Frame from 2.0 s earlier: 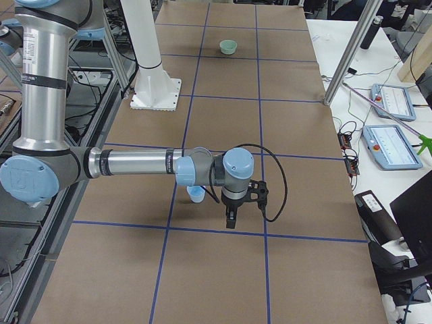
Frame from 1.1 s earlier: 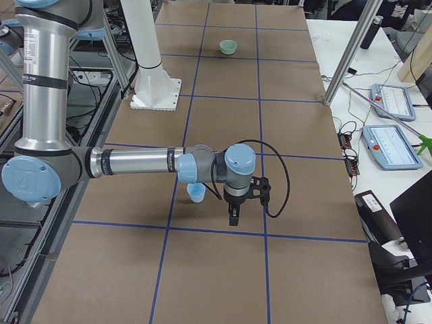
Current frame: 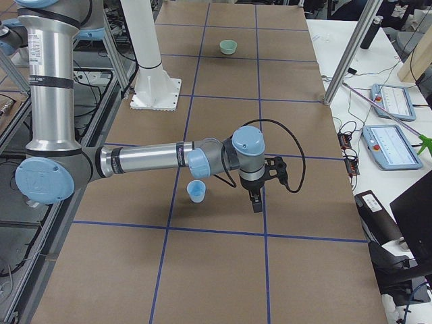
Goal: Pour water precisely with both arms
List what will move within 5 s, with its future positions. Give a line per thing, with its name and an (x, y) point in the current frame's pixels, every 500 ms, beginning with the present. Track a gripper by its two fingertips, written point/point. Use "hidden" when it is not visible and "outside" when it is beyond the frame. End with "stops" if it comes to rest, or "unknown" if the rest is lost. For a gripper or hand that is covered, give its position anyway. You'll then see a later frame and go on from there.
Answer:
light green bowl: (228, 47) (228, 47) (228, 47) (228, 47) (228, 47) (228, 47) (228, 47) (229, 47) (231, 51) (236, 63) (237, 78)
robot's left gripper: outside outside (245, 7)/(240, 9) (235, 17)/(231, 20) (231, 29)/(228, 33) (229, 40)/(226, 44) (230, 46)/(229, 48) (229, 47)/(229, 47) (234, 49)/(233, 49) (238, 64)/(238, 64) (240, 83)/(240, 83)

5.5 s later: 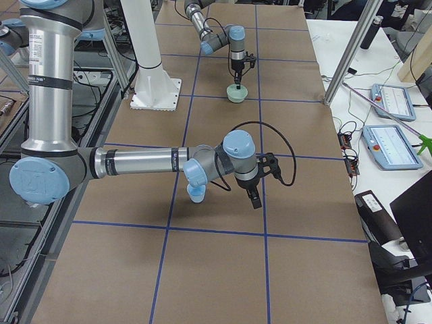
robot's left gripper: (238, 91)/(238, 91) (241, 86)/(239, 90) (253, 60)/(250, 66) (258, 30)/(253, 36) (262, 2)/(256, 8) outside stops
robot's right gripper: (249, 185)/(257, 205) (251, 182)/(259, 203) (256, 169)/(265, 189) (253, 147)/(256, 167) (241, 128)/(240, 146) (225, 137)/(219, 152) (217, 144)/(212, 159) (209, 150)/(209, 164) (201, 167)/(205, 183) (199, 172)/(202, 184) (196, 178)/(198, 187)

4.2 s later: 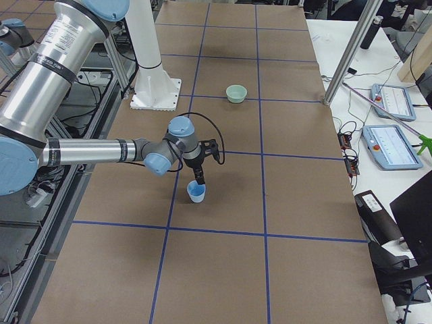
light blue cup: (196, 191) (196, 191) (197, 191) (200, 190) (214, 178) (228, 166) (236, 142) (245, 118) (248, 97) (243, 81) (241, 75)
robot's right gripper: (200, 169)/(204, 184) (198, 175)/(200, 185) (196, 180)/(197, 188) (197, 184)/(197, 184) (204, 177)/(204, 177) (225, 160)/(225, 160) (244, 127)/(244, 128) (247, 100)/(247, 100) (245, 81)/(246, 81) (242, 72)/(242, 73) (242, 65)/(242, 66)

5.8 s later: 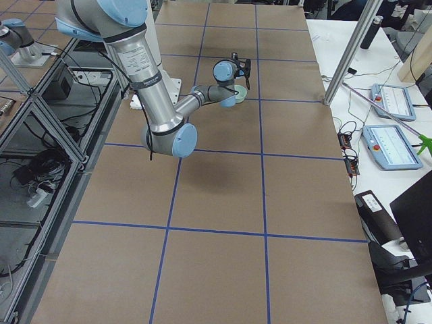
light blue cup: (240, 73) (239, 74) (238, 75) (237, 76) (237, 77) (237, 81) (238, 95) (239, 123) (240, 150) (240, 171) (239, 174)
robot's right gripper: (237, 65)/(237, 65) (235, 66)/(235, 66) (235, 66)/(235, 66) (237, 72)/(237, 73) (236, 71)/(236, 71) (238, 77)/(238, 78) (245, 94)/(245, 94) (247, 119)/(247, 120) (244, 147)/(244, 147) (239, 166)/(239, 166) (239, 170)/(239, 172)

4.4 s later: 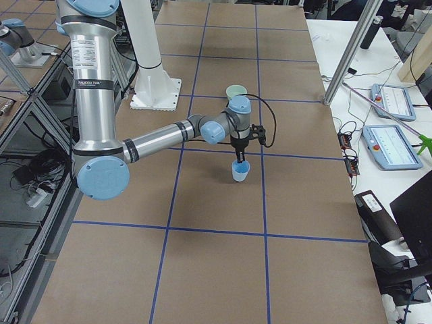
light blue cup: (240, 170) (240, 173) (239, 176) (238, 179) (238, 179) (238, 179) (238, 179) hidden hidden hidden hidden
robot's left gripper: outside outside outside outside outside (253, 1)/(252, 6) (252, 15)/(250, 20) (245, 33)/(243, 38) (233, 55)/(233, 61) (231, 75)/(232, 82) (233, 82)/(234, 88)
robot's right gripper: (240, 162)/(240, 162) (239, 170)/(239, 171) (240, 165)/(242, 172) (249, 150)/(253, 166) (257, 156)/(263, 173) (254, 179)/(262, 198) (246, 197)/(254, 219) (244, 200)/(252, 222) (237, 209)/(244, 232) stops

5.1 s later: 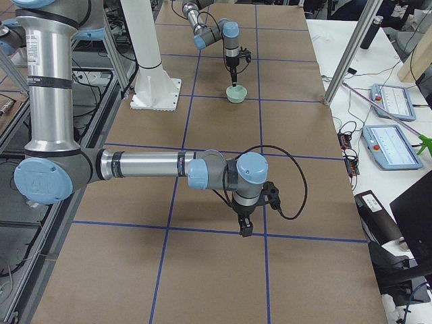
light green bowl: (236, 94) (236, 93) (236, 93) (236, 89) (237, 67) (238, 49) (238, 40) stops
robot's left gripper: (233, 83)/(234, 89) (234, 87)/(235, 91) (234, 88)/(234, 88) (236, 79)/(236, 80) (238, 60)/(238, 60) (242, 40)/(242, 40) (239, 37)/(239, 37) (239, 37)/(239, 37) (239, 36)/(239, 36) (242, 33)/(239, 35) (248, 17)/(244, 23)

